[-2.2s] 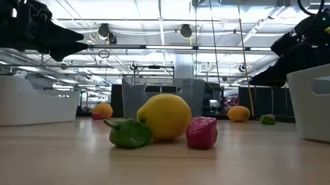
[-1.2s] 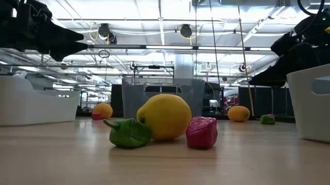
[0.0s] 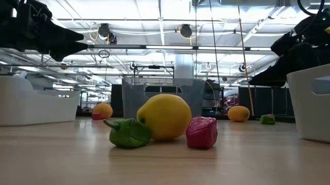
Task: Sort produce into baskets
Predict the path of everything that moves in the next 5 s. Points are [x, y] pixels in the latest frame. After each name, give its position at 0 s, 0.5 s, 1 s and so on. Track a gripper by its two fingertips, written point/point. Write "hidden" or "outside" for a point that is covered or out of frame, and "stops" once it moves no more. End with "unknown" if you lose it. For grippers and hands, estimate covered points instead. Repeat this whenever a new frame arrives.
robot's left gripper: [88, 46]/[83, 38] [88, 46]/[83, 38] [88, 46]/[83, 38] [88, 46]/[83, 38] [88, 46]/[83, 38] [88, 33]/[83, 20] [86, 22]/[82, 9] [89, 15]/outside [102, 10]/outside [78, 8]/outside [123, 47]/[103, 0]
robot's right gripper: [252, 80]/[249, 84] [252, 80]/[249, 84] [252, 80]/[249, 84] [252, 80]/[249, 84] [252, 80]/[249, 84] [247, 64]/[246, 73] [252, 29]/[246, 41] [244, 22]/[238, 35] outside/[210, 8] outside outside/[191, 10]

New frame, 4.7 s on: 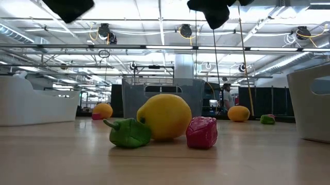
yellow lemon: [164, 117] [164, 117] [164, 117] [164, 117] [169, 117] [173, 117] [176, 117] [169, 116] [140, 37] [148, 45] [144, 58]
green pepper: [129, 133] [129, 133] [129, 133] [129, 133] [129, 133] [129, 133] [129, 133] [128, 133] [117, 133] stops
translucent gray basket: [163, 104] [163, 104] [163, 104] [163, 104] [163, 104] [163, 104] [177, 104] [180, 104] [180, 104] [180, 104] [170, 104]
robot's left gripper: [92, 13]/outside [142, 37]/outside [155, 55]/[156, 33] [160, 91]/[168, 86] [160, 108]/[172, 108] [161, 118]/[171, 123] [164, 130]/[174, 136] [153, 127]/[157, 132] [134, 50]/[135, 49] [142, 54]/[146, 56] [139, 66]/[142, 68]
robot's right gripper: outside/[189, 5] outside/[193, 13] outside/[193, 14] [198, 1]/[191, 17] [198, 1]/[191, 17] [198, 1]/[191, 17] [198, 1]/[191, 17] [198, 1]/[191, 17] [198, 44]/[196, 50] [207, 95]/[211, 96] [205, 110]/[208, 111]

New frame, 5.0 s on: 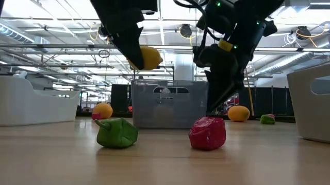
yellow lemon: [144, 58] [144, 59] [154, 61] [154, 100] [154, 113] stops
robot's left gripper: [139, 66]/[142, 68] [139, 67]/[142, 69] [147, 71]/[151, 73] [146, 81]/[148, 85] [104, 56]/[97, 59] outside outside outside outside outside [11, 83]/outside
robot's right gripper: [205, 110]/[208, 111] [207, 104]/[209, 106] [212, 62]/[213, 66] [213, 56]/[214, 60] [214, 56]/[214, 61] [213, 49]/[213, 55] [202, 36]/[202, 42] [202, 36]/[202, 42] [203, 36]/[202, 42] [202, 37]/[202, 42] [201, 39]/[201, 44]

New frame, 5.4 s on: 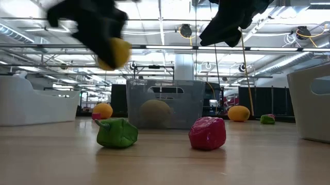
yellow lemon: [113, 54] [140, 74] [155, 91] [151, 101] [147, 111] stops
robot's left gripper: [127, 64]/[119, 69] [163, 71]/[164, 73] [163, 72]/[164, 74] [145, 82]/[145, 85] [121, 75]/[123, 77] [107, 89]/[117, 90] [98, 98]/[110, 100] [97, 102]/[109, 103] [96, 105]/[107, 107] [98, 105]/[108, 107] [105, 97]/[115, 98]
robot's right gripper: [201, 39]/[201, 44] [201, 40]/[201, 45] [201, 40]/[201, 45] [201, 40]/[201, 45] [201, 46]/[201, 51] [197, 61]/[197, 65] [199, 59]/[199, 64] stops

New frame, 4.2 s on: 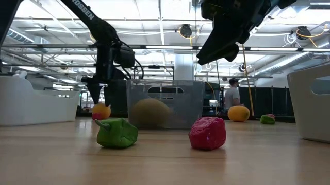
orange fruit: [101, 111] [103, 111] [104, 111] [105, 111] [105, 111] [105, 111] [105, 111] [104, 111] [104, 111] [128, 77] [158, 62]
robot's left gripper: [96, 105]/[107, 107] [102, 102]/[112, 104] [106, 97]/[119, 97] [102, 98]/[117, 98] [96, 98]/[112, 99] [100, 98]/[116, 98] [98, 104]/[113, 105] [96, 110]/[112, 112] [98, 111]/[111, 113] [113, 78]/[126, 78] [167, 48]/[176, 38]
robot's right gripper: [198, 58]/[198, 63] [198, 58]/[198, 63] [198, 58]/[198, 63] [208, 67]/[206, 70] [220, 78]/[217, 79] [230, 79]/[226, 81] [235, 77]/[231, 79] [235, 77]/[231, 79] [234, 77]/[230, 79] [242, 82]/[237, 84] [251, 82]/[246, 84]

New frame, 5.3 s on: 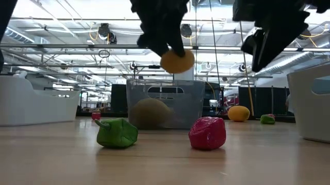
orange fruit: [177, 61] [177, 79] [178, 98] [180, 113] stops
yellow lemon: hidden hidden hidden hidden hidden hidden hidden hidden hidden [158, 98] [169, 62]
robot's left gripper: [173, 63]/[182, 57] [174, 81]/[181, 81] [171, 83]/[179, 81] [176, 60]/[180, 59] [160, 77]/[156, 78] [164, 96]/[154, 98] [169, 100]/[157, 103] [166, 110]/[156, 113] [165, 115]/[155, 117] [164, 106]/[157, 108] [180, 56]/[173, 50]
robot's right gripper: [261, 66]/[255, 71] [265, 46]/[258, 51] [262, 46]/[256, 50] [239, 47]/[236, 47] [244, 55]/[243, 52] [242, 66]/[241, 62] [237, 70]/[237, 66] stops

